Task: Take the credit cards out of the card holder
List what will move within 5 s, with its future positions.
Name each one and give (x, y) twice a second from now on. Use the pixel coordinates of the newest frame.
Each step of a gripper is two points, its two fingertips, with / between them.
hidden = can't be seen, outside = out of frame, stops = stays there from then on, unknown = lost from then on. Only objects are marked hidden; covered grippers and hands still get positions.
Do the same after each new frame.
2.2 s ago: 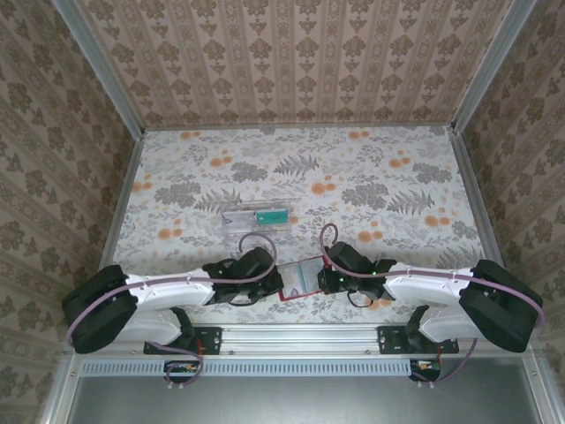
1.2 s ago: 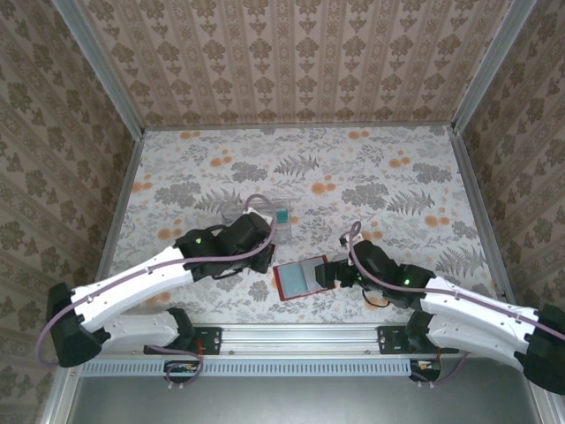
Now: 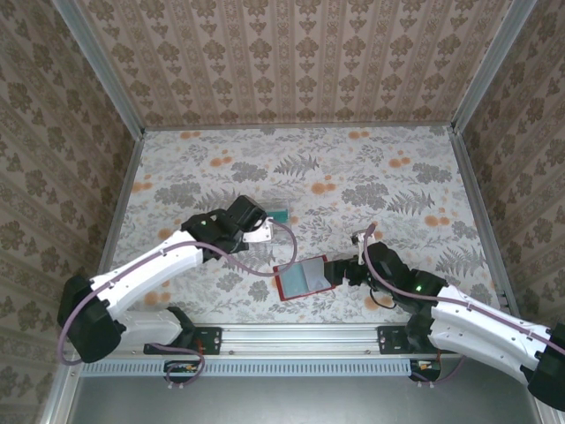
robot's left gripper: (236, 226)/(236, 226) (237, 222)/(237, 222) (239, 220)/(240, 220) (235, 220)/(235, 220) (232, 219)/(232, 219) (235, 220)/(235, 220) (232, 210)/(233, 218) (232, 204)/(234, 212) (228, 191)/(236, 205) (228, 220)/(250, 224) (262, 272)/(262, 272)
robot's right gripper: (326, 264)/(354, 258) (326, 264)/(353, 259) (327, 265)/(354, 259) (328, 267)/(354, 261) (327, 266)/(353, 260) (327, 267)/(353, 261) (327, 266)/(353, 261) (327, 267)/(353, 262) (327, 268)/(353, 263) (326, 270)/(338, 267) (318, 276)/(330, 273)

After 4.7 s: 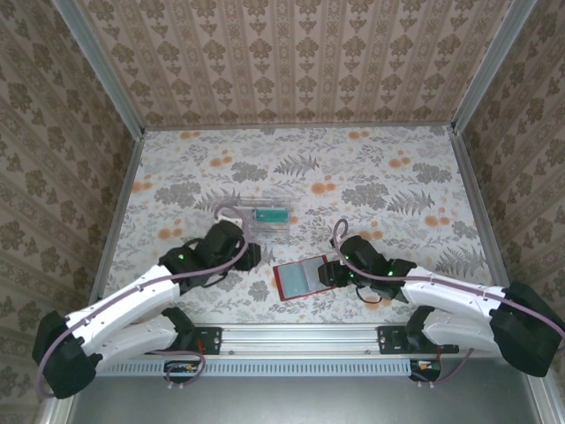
robot's left gripper: (242, 250)/(256, 250) (269, 277)/(269, 277) (273, 281)/(273, 281) (273, 282)/(273, 282) (273, 281)/(274, 281) (267, 273)/(267, 273) (281, 271)/(281, 271) (299, 271)/(299, 271) (299, 276)/(299, 276) stops
robot's right gripper: (320, 272)/(331, 269) (316, 277)/(329, 274) (313, 279)/(326, 276) (307, 281)/(321, 278) (299, 277)/(312, 274) (283, 276)/(295, 274) (315, 269)/(318, 269) (327, 276)/(328, 276) (323, 273)/(324, 273) stops

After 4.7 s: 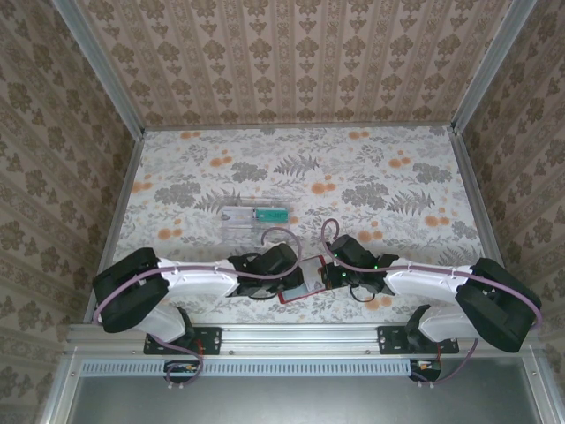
white credit card: (312, 276) (312, 276) (312, 276) (311, 276) (308, 276) (301, 278) (294, 280) (272, 275) (255, 255) hidden hidden
robot's left gripper: (295, 278)/(299, 277) (298, 277)/(303, 276) (300, 278)/(304, 276) (302, 278)/(304, 277) (301, 278)/(301, 278) (294, 280)/(294, 280) (286, 281)/(286, 281) (274, 278)/(274, 278) (254, 258)/(254, 258) (253, 235)/(253, 235) (237, 228)/(237, 228)
robot's right gripper: (323, 276)/(324, 275) (323, 276)/(323, 276) (322, 277)/(322, 277) (322, 277)/(322, 277) (322, 277)/(322, 276) (322, 276)/(322, 276) (322, 276)/(322, 276) (322, 276)/(323, 276) (323, 267)/(338, 264) (328, 259)/(355, 254) (332, 260)/(360, 255)

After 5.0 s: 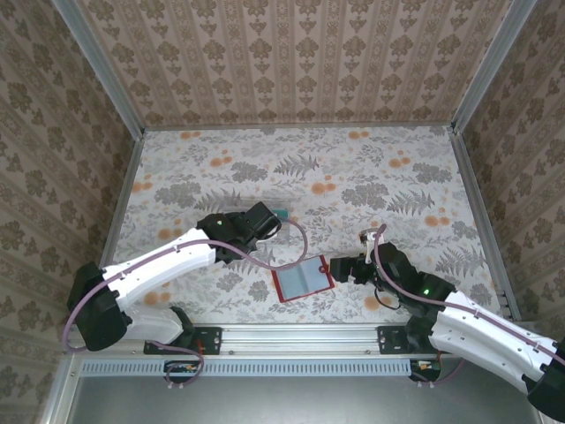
robot's left gripper: (237, 228)/(237, 228) (239, 218)/(239, 218) (238, 220)/(238, 220) (236, 218)/(236, 218) (236, 215)/(236, 215) (236, 214)/(236, 215) (235, 213)/(235, 213) (234, 214)/(234, 214) (235, 213)/(235, 213) (232, 217)/(232, 217) (233, 214)/(233, 221)

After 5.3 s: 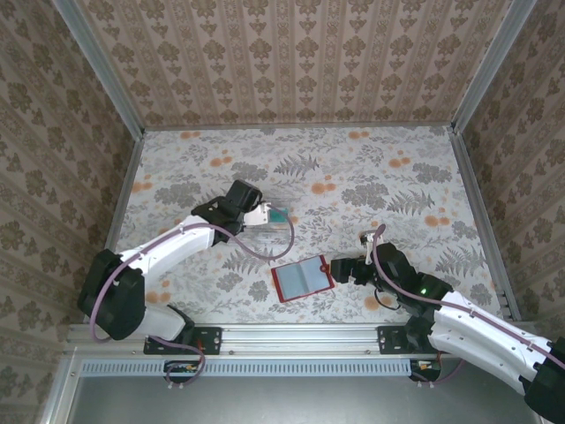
robot's left gripper: (232, 205)/(233, 213) (229, 196)/(232, 214) (229, 200)/(233, 222) (228, 190)/(232, 210) (226, 187)/(232, 210) (216, 193)/(239, 212) (223, 246)/(242, 244) (261, 274)/(277, 272) (277, 277)/(291, 275) stops
robot's right gripper: (333, 262)/(360, 258) (333, 262)/(360, 258) (333, 262)/(359, 258) (333, 261)/(360, 257) (333, 261)/(360, 257) (332, 267)/(347, 263) (322, 274)/(330, 271) (318, 283)/(325, 282) stops

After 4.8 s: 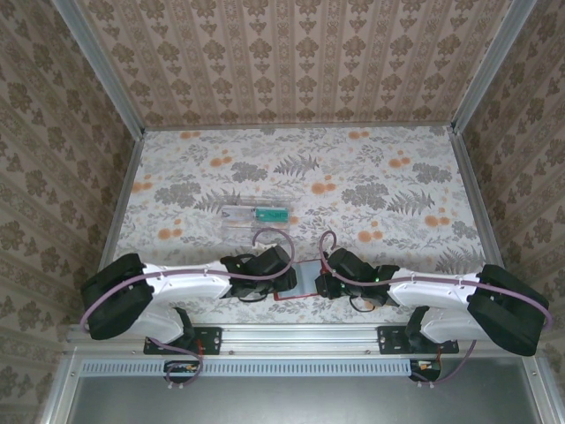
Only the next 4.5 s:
teal card with black stripe: hidden hidden (301, 277) (301, 277) (301, 277) (301, 277) (300, 278) (296, 279) (292, 279) (289, 279)
robot's left gripper: (277, 281)/(291, 279) (292, 276)/(306, 275) (307, 270)/(321, 270) (293, 272)/(305, 271) (291, 274)/(303, 272) (294, 275)/(304, 273) (295, 278)/(301, 277) (297, 279)/(301, 277) (298, 278)/(299, 278) (285, 280)/(286, 279)
robot's right gripper: (318, 284)/(325, 282) (318, 284)/(326, 282) (332, 272)/(342, 270) (332, 278)/(337, 276) (320, 276)/(322, 276) (317, 279)/(318, 279) stops

